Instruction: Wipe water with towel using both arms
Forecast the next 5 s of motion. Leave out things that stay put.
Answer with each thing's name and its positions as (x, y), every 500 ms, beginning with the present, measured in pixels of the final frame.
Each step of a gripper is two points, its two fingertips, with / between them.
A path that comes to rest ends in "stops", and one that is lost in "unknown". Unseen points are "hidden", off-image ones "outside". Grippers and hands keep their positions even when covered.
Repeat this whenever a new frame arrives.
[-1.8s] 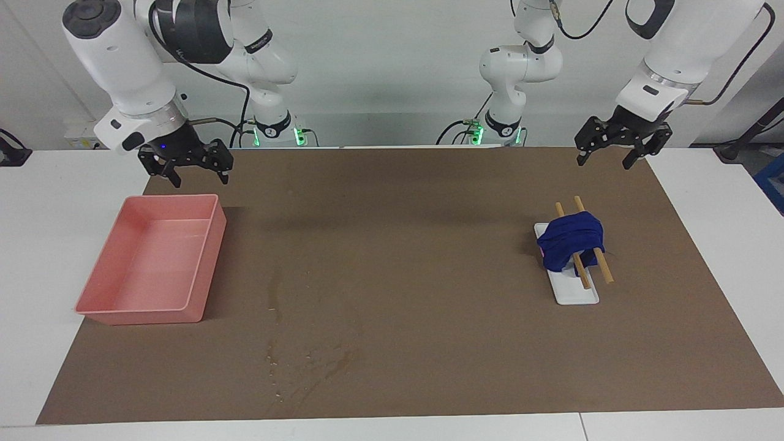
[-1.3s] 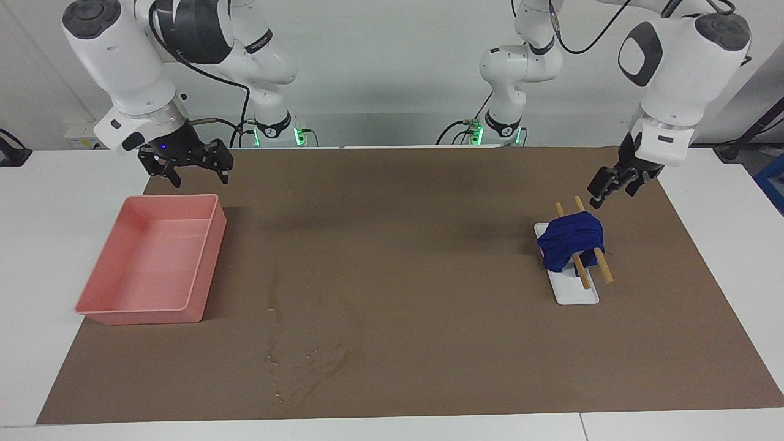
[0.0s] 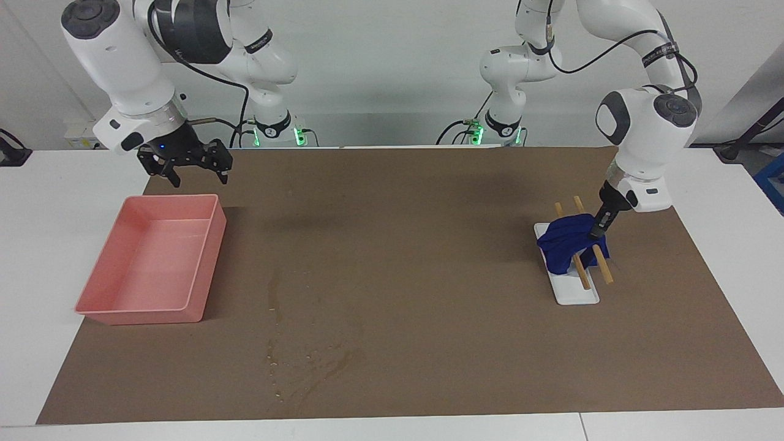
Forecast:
blue towel: (572, 243) (572, 242) (541, 230) (476, 220) (416, 218) (389, 216) (381, 214) (373, 214) (322, 229) (295, 253) (275, 272)
robot's left gripper: (594, 240)/(599, 229) (596, 235)/(598, 230) (569, 216)/(569, 212) (496, 204)/(495, 198) (425, 204)/(424, 199) (391, 195)/(390, 191) (387, 194)/(386, 190) (390, 198)/(386, 186) (440, 213)/(440, 194) (496, 214)/(523, 205) (565, 204)/(604, 204)
robot's right gripper: (179, 184)/(223, 181) (186, 184)/(231, 177) (207, 184)/(247, 176) (312, 197)/(337, 206) (357, 203)/(356, 228) (391, 208)/(385, 235) (391, 222)/(391, 228) (377, 218)/(380, 219) (322, 233)/(327, 232) (292, 248)/(296, 247) (268, 273)/(273, 271)

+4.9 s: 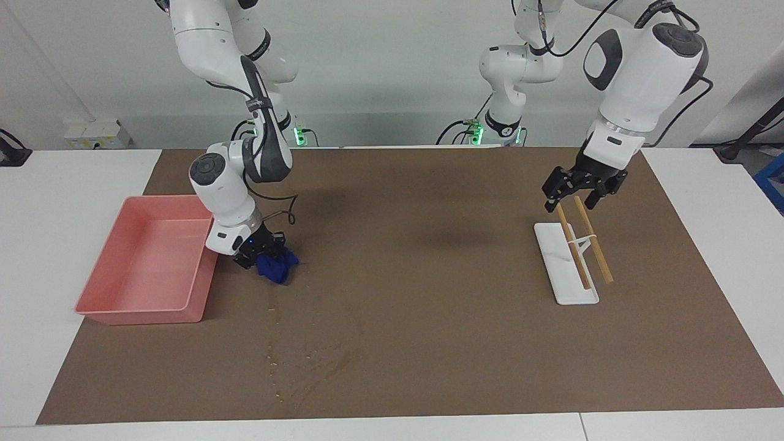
blue towel: (276, 265) (274, 291) (275, 311) (282, 325) (271, 336) (245, 326) (208, 254) (158, 227) (157, 234) (166, 243) (170, 250)
robot's left gripper: (550, 210)/(586, 207) (579, 181)/(621, 183) (575, 173)/(618, 175) stops
robot's right gripper: (269, 267)/(273, 265) (267, 297)/(272, 295) (267, 316)/(272, 313) (277, 329)/(282, 326) (265, 350)/(269, 346) (236, 325)/(241, 322) (200, 243)/(205, 239) (137, 222)/(143, 218) (151, 233)/(157, 230) (139, 233)/(168, 215) (179, 149)/(223, 134)

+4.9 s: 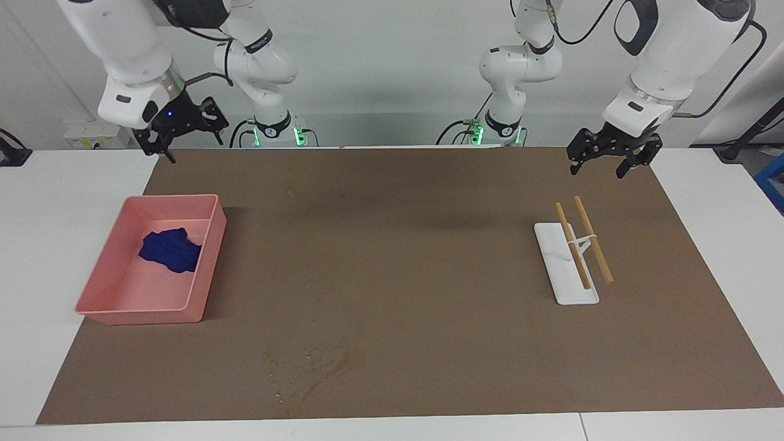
robot's right gripper: (174, 160)/(217, 143) (191, 123)/(235, 115) (222, 134)/(265, 127) (221, 139)/(264, 132) (217, 154)/(261, 148) (218, 156)/(261, 149) (212, 157)/(256, 151) (206, 157)/(250, 152) (197, 159)/(242, 156) (182, 143)/(229, 141) (180, 138)/(228, 136)

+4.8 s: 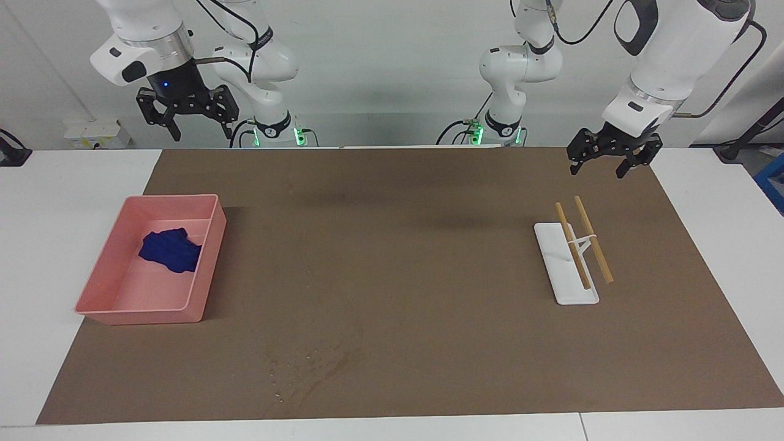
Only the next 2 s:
robot's right gripper: (180, 137)/(227, 136) (180, 138)/(228, 136) (185, 138)/(232, 135) (179, 138)/(226, 136) (185, 156)/(230, 153)

